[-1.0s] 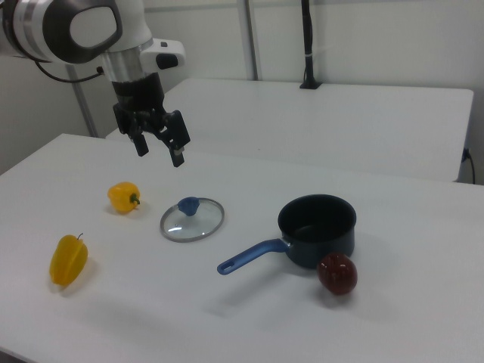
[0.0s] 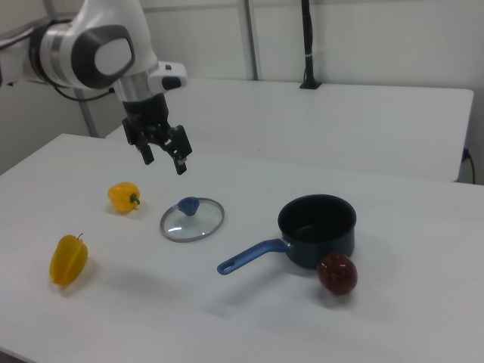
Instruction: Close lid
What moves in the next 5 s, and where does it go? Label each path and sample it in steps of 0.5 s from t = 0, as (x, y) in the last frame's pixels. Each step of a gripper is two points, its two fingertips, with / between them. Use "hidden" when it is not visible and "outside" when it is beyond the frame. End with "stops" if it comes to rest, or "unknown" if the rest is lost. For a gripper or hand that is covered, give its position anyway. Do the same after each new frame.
glass lid with blue knob: (192, 219) (192, 219) (192, 219) (191, 218) (194, 211) (209, 203) (254, 204) (300, 206) (315, 209) (316, 213) (316, 214)
gripper: (182, 173)/(152, 164) (187, 189)/(162, 178) (192, 207)/(171, 195) (194, 211)/(175, 200) (194, 210)/(180, 202) (207, 187)/(194, 179) (247, 183)/(233, 174) (303, 192)/(286, 182) (329, 203)/(312, 192) (323, 206)/(306, 194) (321, 207)/(303, 195)

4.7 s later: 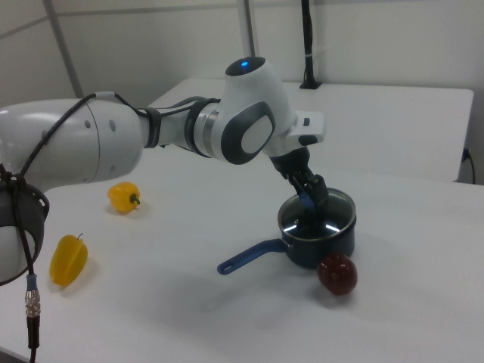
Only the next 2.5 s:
gripper: (321, 206)/(304, 194) (321, 206)/(304, 195) (325, 205)/(300, 189) (298, 184)/(273, 170) (225, 156)/(200, 149) (177, 152)/(151, 144)

